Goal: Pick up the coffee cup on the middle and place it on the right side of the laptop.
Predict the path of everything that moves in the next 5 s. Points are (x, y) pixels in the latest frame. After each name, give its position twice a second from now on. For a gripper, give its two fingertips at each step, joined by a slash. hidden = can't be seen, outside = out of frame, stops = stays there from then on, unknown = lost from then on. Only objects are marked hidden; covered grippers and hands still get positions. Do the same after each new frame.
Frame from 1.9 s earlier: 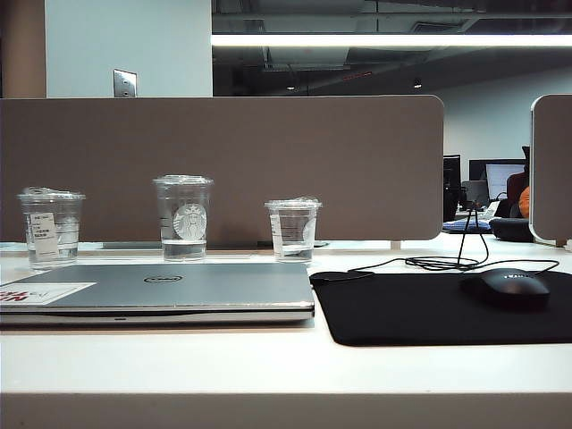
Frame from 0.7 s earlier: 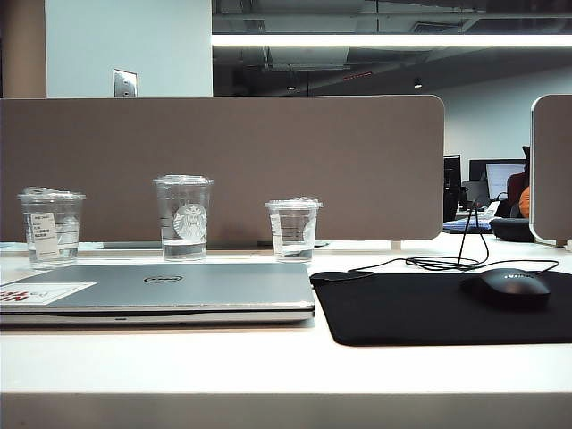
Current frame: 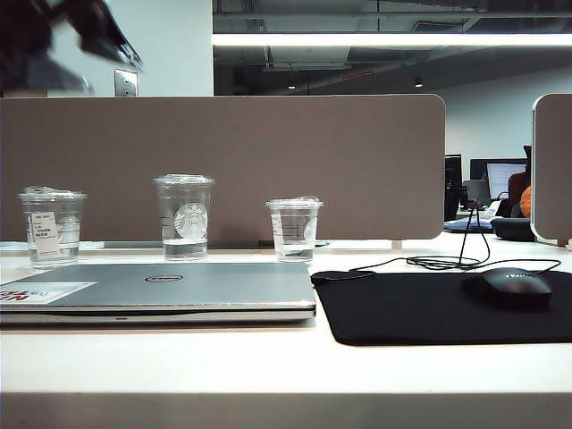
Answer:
tall clear Starbucks cup with lid: (183, 218) (183, 218) (183, 218) (186, 217) (187, 217) (186, 218) (186, 215) (192, 175) (227, 116) (298, 72) (338, 79)
robot's left gripper: (90, 81)/(139, 58) (118, 186)/(169, 176) (148, 196)/(194, 198) (165, 214)/(209, 218) (169, 222)/(213, 226) (172, 219)/(212, 223) (176, 220)/(206, 222) (175, 171)/(206, 173) (214, 122)/(241, 118) (284, 70)/(312, 56) (355, 70)/(388, 50)
robot's right gripper: outside outside (460, 10)/(460, 10) (460, 19)/(460, 19) (456, 47)/(456, 47) (455, 51)/(455, 51) (455, 51)/(455, 51) (455, 51)/(455, 51) (461, 21)/(461, 21) outside outside

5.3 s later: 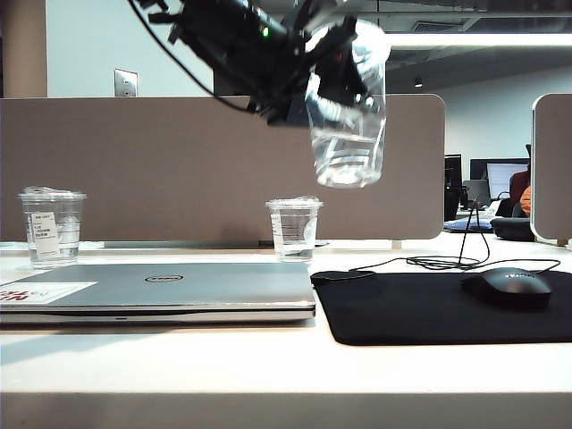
tall clear Starbucks cup with lid: (348, 103) (357, 145) (395, 189) (396, 223) (395, 229) stops
robot's left gripper: (347, 118)/(380, 102) (352, 155)/(387, 145) (389, 204)/(430, 201) (377, 230)/(447, 228) (373, 247)/(443, 249) (343, 204)/(414, 199) (246, 143)/(305, 145) outside outside (32, 24)/(36, 22) (38, 108)/(42, 107)

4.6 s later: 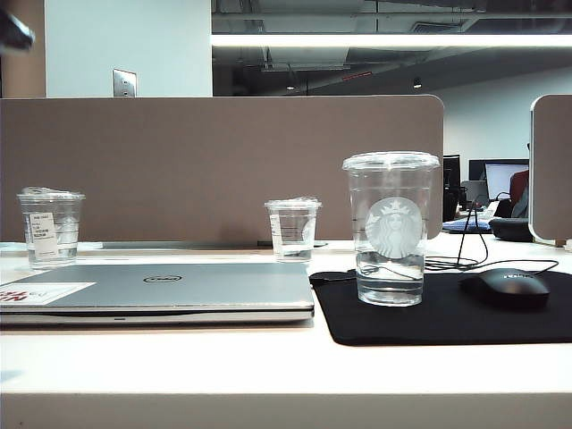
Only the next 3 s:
robot's left gripper: (33, 36)/(37, 34) (33, 116)/(37, 116) outside outside outside outside outside

